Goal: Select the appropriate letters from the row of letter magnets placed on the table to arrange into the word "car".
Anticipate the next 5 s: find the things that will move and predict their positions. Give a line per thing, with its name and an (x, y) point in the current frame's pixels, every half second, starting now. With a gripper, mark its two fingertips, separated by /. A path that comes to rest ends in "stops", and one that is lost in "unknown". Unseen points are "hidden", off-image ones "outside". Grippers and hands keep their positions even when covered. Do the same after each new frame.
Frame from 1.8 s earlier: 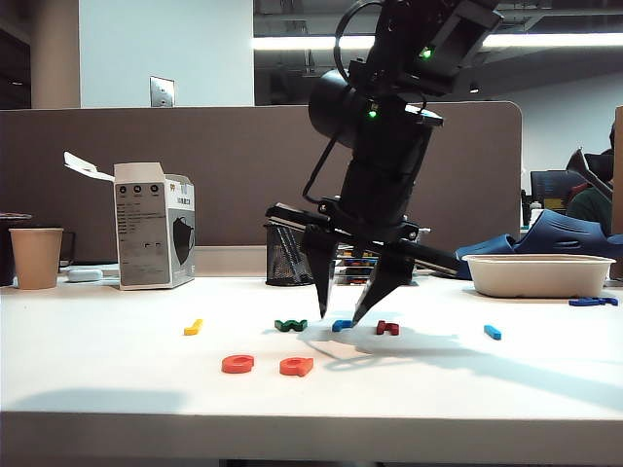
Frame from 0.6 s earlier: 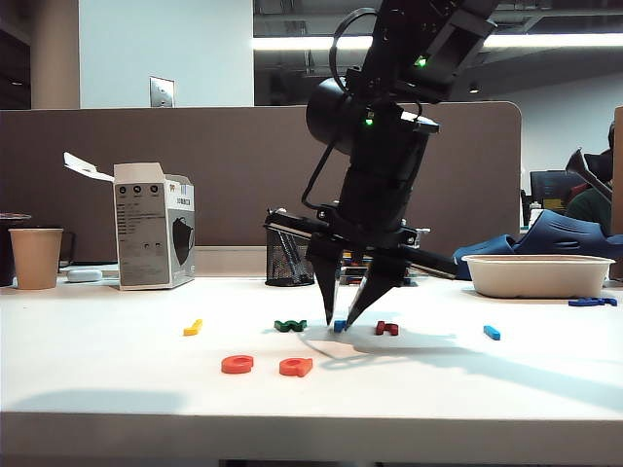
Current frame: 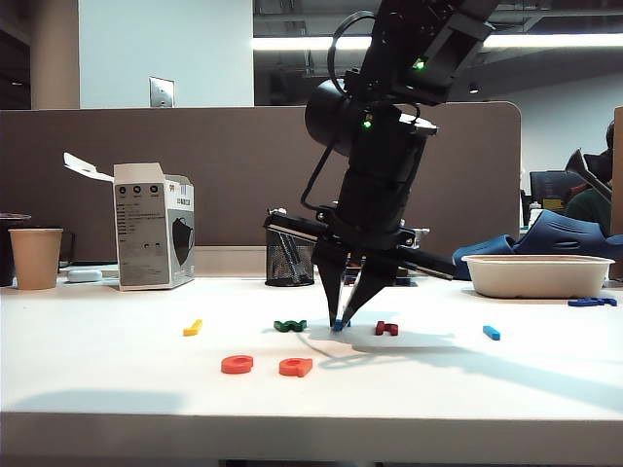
blue letter r magnet: (341, 325) (348, 326) (353, 299) (353, 313) (364, 326) (361, 350) (354, 366) stops
robot's right gripper: (338, 329)/(341, 329) (344, 321)/(346, 322) (351, 292)/(354, 292) (348, 307)/(350, 307) (351, 318)/(354, 318) (372, 357)/(375, 357) (349, 358)/(352, 358) (360, 362)/(363, 362) (357, 361)/(359, 361) (351, 361)/(364, 361) (344, 349)/(357, 349)

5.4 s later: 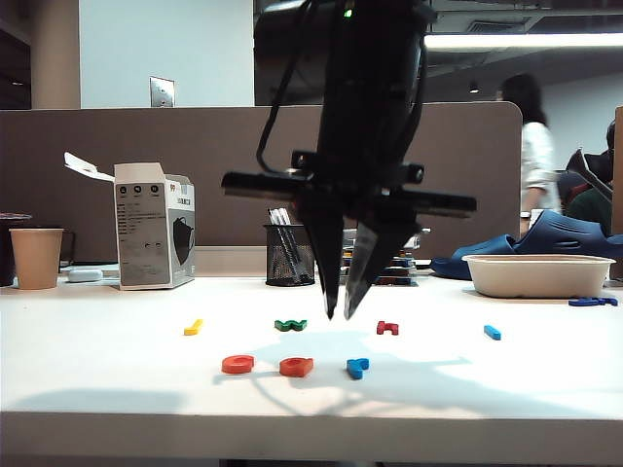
robot's right gripper: (333, 312)/(346, 313) (369, 220)/(381, 221) (459, 84)/(462, 84) outside outside outside stops

